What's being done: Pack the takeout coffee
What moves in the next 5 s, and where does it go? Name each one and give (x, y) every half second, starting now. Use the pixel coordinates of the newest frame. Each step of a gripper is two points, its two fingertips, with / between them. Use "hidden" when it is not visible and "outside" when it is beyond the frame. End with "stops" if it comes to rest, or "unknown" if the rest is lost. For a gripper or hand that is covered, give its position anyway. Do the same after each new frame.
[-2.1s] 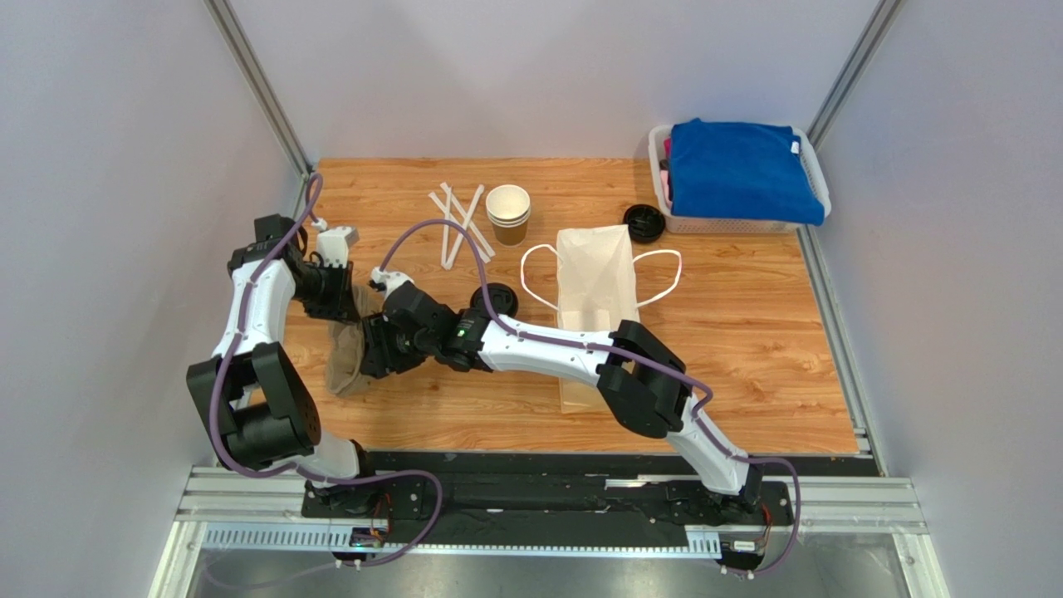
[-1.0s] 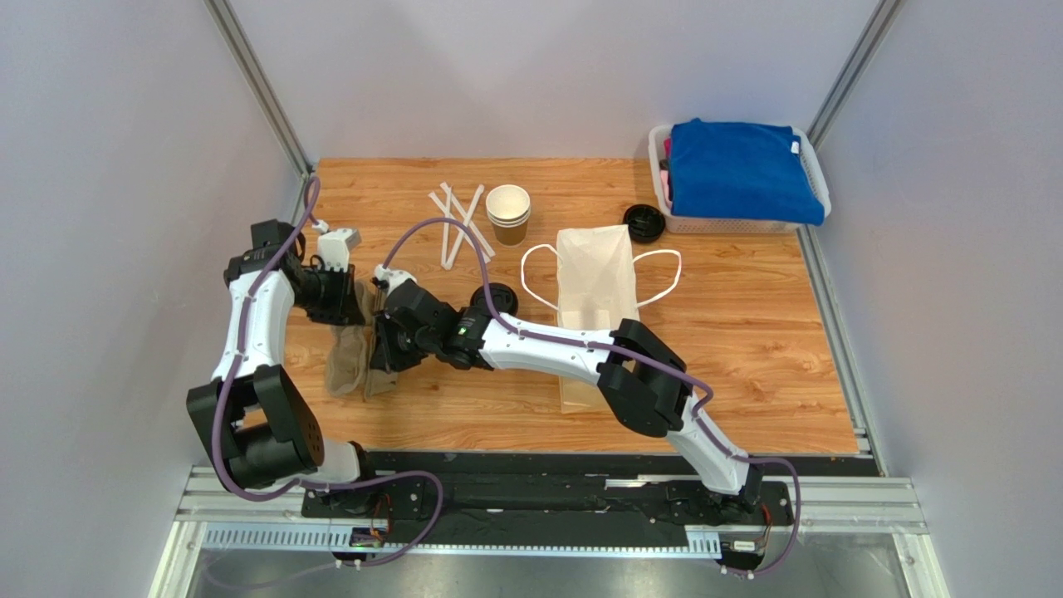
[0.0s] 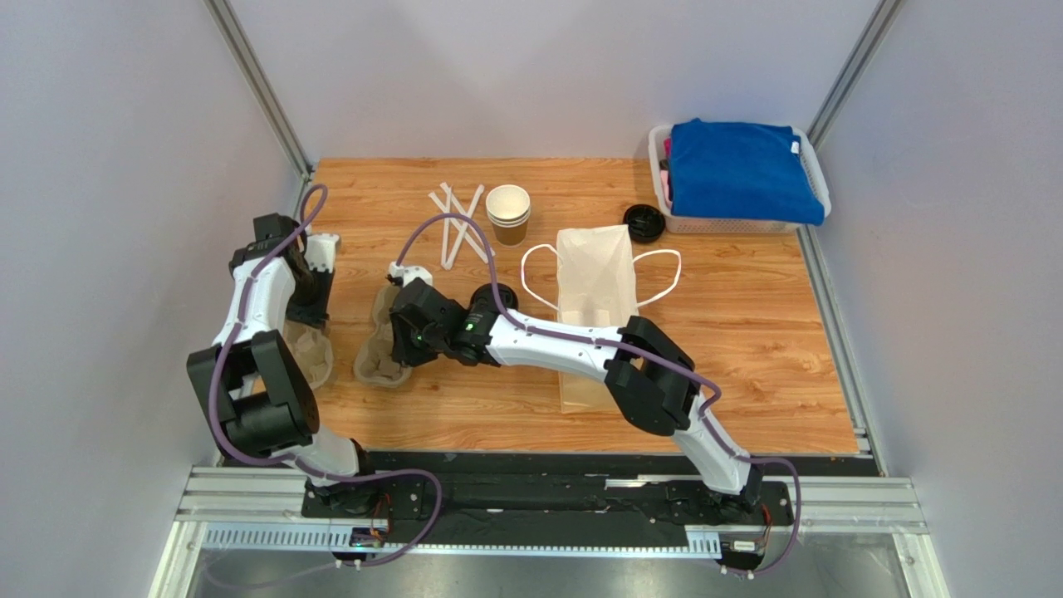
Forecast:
brown pulp cup carrier: (385, 337) (385, 341) (383, 339) (387, 331) (387, 295) (376, 219) (382, 231) stops
robot's left gripper: (321, 326)/(322, 326) (342, 317)/(359, 318) (359, 334)/(376, 335) (366, 342)/(375, 343) (364, 296)/(364, 296) (363, 238)/(363, 238) (330, 243)/(357, 247) (296, 271)/(314, 284) (297, 285)/(310, 296) (299, 305)/(306, 311) (300, 304)/(308, 312)
robot's right gripper: (396, 354)/(399, 354) (379, 359)/(386, 356) (352, 389)/(364, 372) (400, 372)/(408, 333) (547, 251)/(570, 225) (616, 238)/(644, 227) (627, 238)/(657, 229) (622, 242)/(651, 233) stops

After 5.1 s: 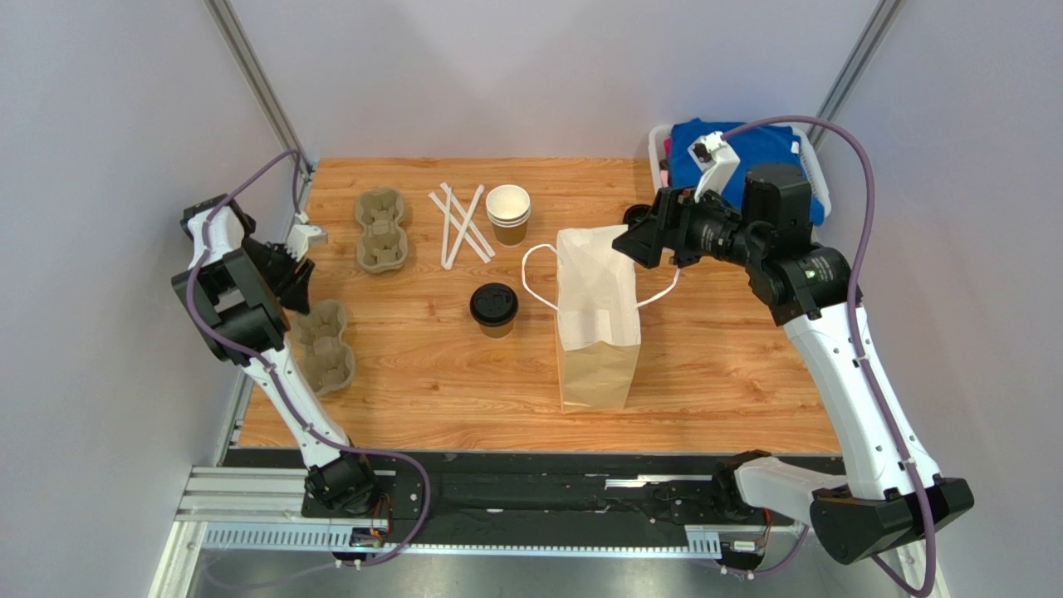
brown pulp cup carrier: (324, 347) (322, 353) (321, 351) (325, 342) (340, 291) (398, 264) (416, 234) (469, 214) (541, 225) (583, 260) (592, 282)
robot's left gripper: (300, 304)/(309, 312) (302, 305)/(312, 316) (306, 299)/(313, 314) (313, 305)/(313, 305) (318, 243)/(318, 243) (362, 224)/(362, 224) (350, 195)/(350, 195) (410, 163)/(410, 163) (505, 143)/(505, 143) (572, 213)/(572, 213) (578, 237)/(578, 237)
robot's right gripper: (615, 242)/(646, 235) (614, 242)/(643, 236) (613, 242)/(642, 237) (616, 239)/(646, 233) (648, 186)/(685, 165) (623, 195)/(642, 163) (597, 231)/(605, 201) (600, 232)/(600, 232) (612, 228)/(612, 228) (616, 235)/(616, 235) (618, 249)/(618, 249)

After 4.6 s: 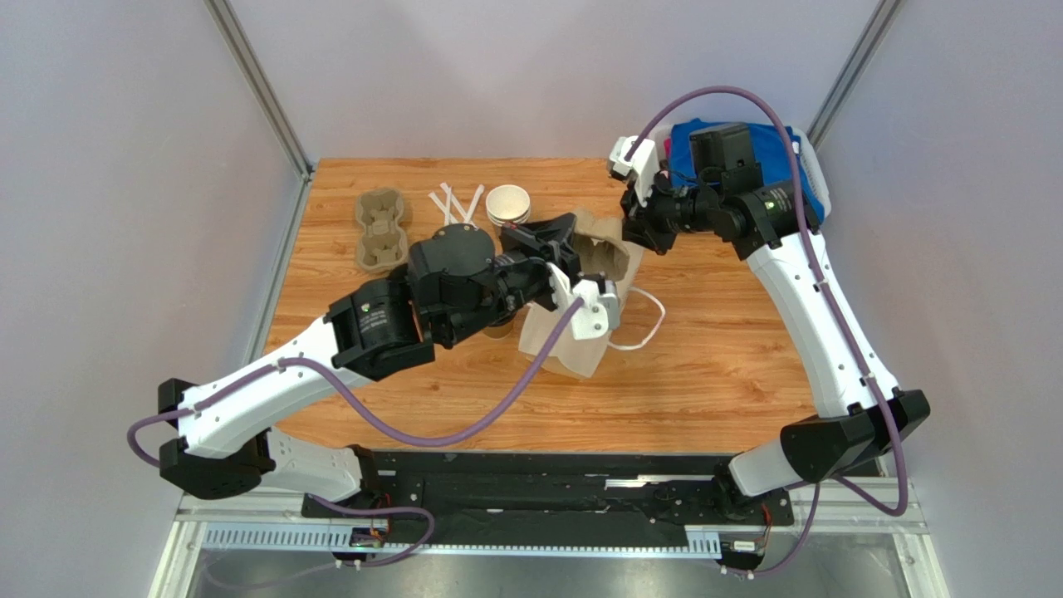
brown pulp cup carrier: (590, 266) (593, 286) (601, 318) (598, 327) (582, 323) (576, 321) (567, 321) (559, 330) (561, 345) (574, 361) (556, 365)
paper bag with white handles: (581, 301) (580, 314) (598, 329) (596, 331) (584, 327) (573, 335) (563, 335) (557, 338) (563, 345) (574, 356) (558, 359)
robot's left gripper: (576, 221)/(576, 221) (581, 248)/(581, 248) (602, 283)/(602, 283) (596, 285)/(596, 285) (572, 263)/(572, 263) (589, 242)/(589, 242) (584, 246)/(584, 246) (585, 257)/(585, 257) (571, 285)/(571, 285) (582, 309)/(582, 309) (560, 308)/(560, 308)
robot's right gripper: (616, 235)/(616, 235) (619, 251)/(619, 251) (615, 269)/(615, 269) (609, 280)/(609, 280) (601, 259)/(601, 259) (602, 258)/(602, 258) (601, 264)/(601, 264) (600, 266)/(600, 266) (597, 271)/(597, 271) (584, 274)/(584, 274) (585, 281)/(585, 281)

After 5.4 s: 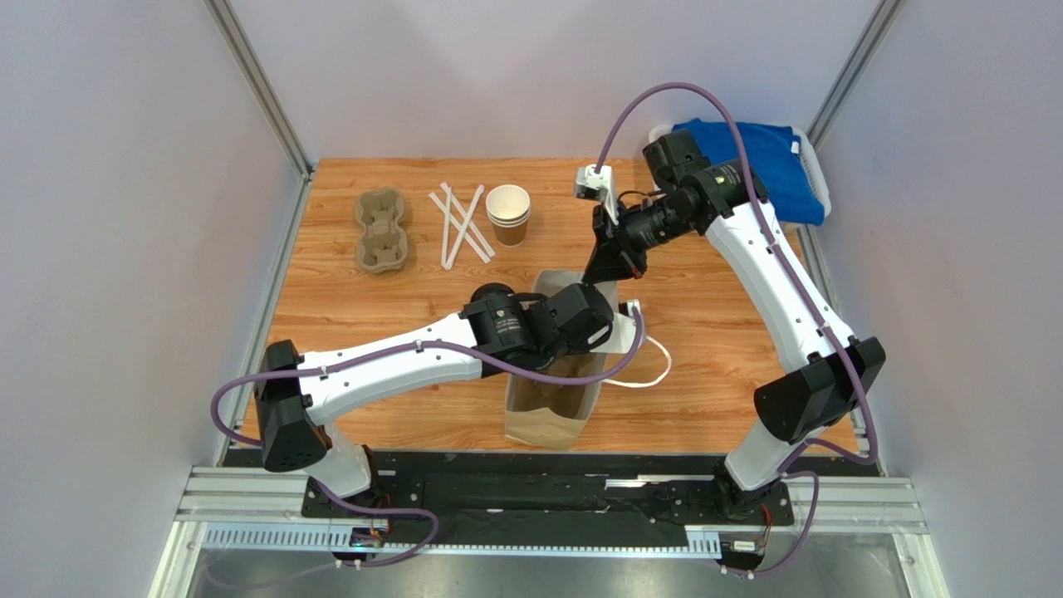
brown pulp cup carrier: (553, 369) (557, 367) (557, 367) (550, 366) (545, 364) (537, 357) (552, 379) (556, 391) (573, 403) (584, 398) (593, 392)
paper bag with white handles: (560, 360) (562, 360) (562, 360) (556, 359) (550, 356) (534, 351) (550, 368) (559, 383) (581, 390) (592, 384) (599, 380)
robot's left gripper: (556, 316)/(556, 316) (556, 327)/(556, 327) (552, 333)/(552, 333) (549, 326)/(554, 343) (545, 312)/(555, 343) (549, 289)/(566, 333) (567, 274)/(583, 323) (541, 248)/(566, 313) (443, 175)/(493, 211) (477, 257)/(512, 285) (472, 283)/(507, 303)
robot's right gripper: (585, 281)/(585, 281) (584, 281)/(584, 281) (584, 282)/(584, 282) (584, 283)/(584, 283) (584, 283)/(584, 283) (586, 282)/(586, 282) (595, 295)/(595, 295) (593, 308)/(593, 308) (595, 314)/(595, 314) (605, 319)/(605, 319) (620, 315)/(620, 315)

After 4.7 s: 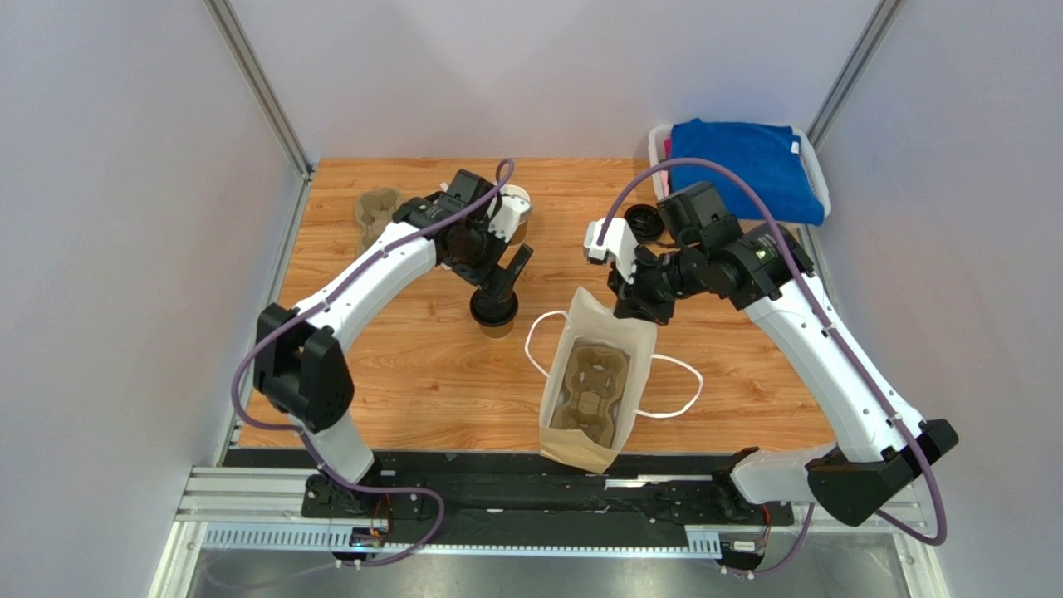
brown pulp cup carrier: (591, 394) (595, 390) (596, 390) (596, 389) (596, 389) (596, 389) (596, 389) (596, 389) (594, 387) (580, 382) (557, 381)
paper bag with white handles: (598, 380) (600, 379) (601, 377) (601, 376) (601, 375) (601, 375) (600, 375) (596, 374) (592, 374) (576, 372) (558, 380)
coffee cup with black lid: (493, 309) (493, 309) (493, 309) (492, 312) (492, 312) (486, 312) (490, 286) (534, 252) (589, 305) (577, 348) hidden
robot's left gripper: (475, 274)/(509, 297) (470, 283)/(507, 302) (474, 285)/(511, 302) (474, 294)/(510, 311) (474, 293)/(510, 308) (476, 296)/(508, 308) (463, 283)/(493, 304) (495, 185)/(518, 232) (587, 277)/(583, 334) (585, 319)/(578, 368) (573, 340)/(564, 386)
robot's right gripper: (616, 315)/(616, 315) (621, 313)/(621, 313) (623, 311)/(623, 311) (623, 311)/(623, 311) (622, 311)/(622, 311) (622, 310)/(622, 310) (618, 318)/(627, 296) (620, 311)/(635, 286) (620, 291)/(620, 291) (615, 290)/(615, 290) (616, 310)/(616, 310)

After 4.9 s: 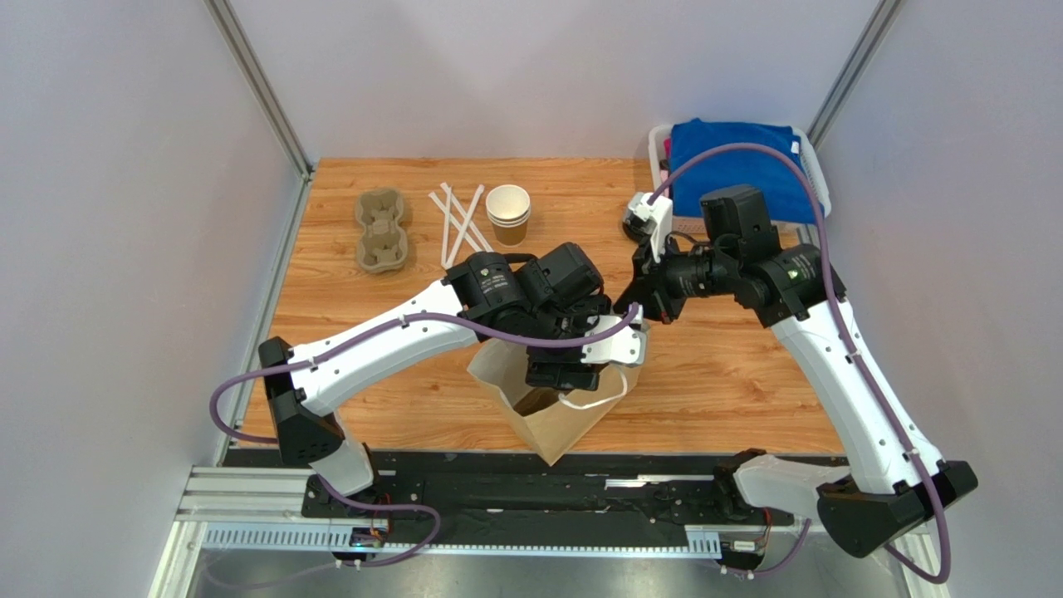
brown pulp cup carrier: (556, 380) (565, 389) (551, 387) (542, 385) (541, 381) (542, 370) (544, 366) (547, 357) (545, 353) (538, 357) (537, 348)
paper bag with white handles: (556, 379) (568, 389) (554, 387) (543, 385) (540, 381) (539, 367) (538, 357) (541, 350) (540, 351) (533, 363) (530, 358)
robot's left gripper: (573, 338)/(565, 385) (556, 351)/(544, 397) (560, 350)/(545, 397) (554, 345)/(541, 392) (548, 346)/(536, 393) (521, 325)/(519, 371) (522, 329)/(520, 375) (522, 326)/(521, 371) (515, 329)/(516, 374) (512, 326)/(516, 369) (506, 326)/(510, 368)
robot's right gripper: (615, 308)/(615, 308) (633, 354)/(640, 341) (603, 314)/(617, 278) (564, 308)/(563, 265) (545, 310)/(542, 299) (568, 309)/(568, 309) (567, 321)/(566, 295) (561, 286)/(561, 286) (568, 316)/(568, 316) (567, 299)/(567, 299) (563, 308)/(563, 308)

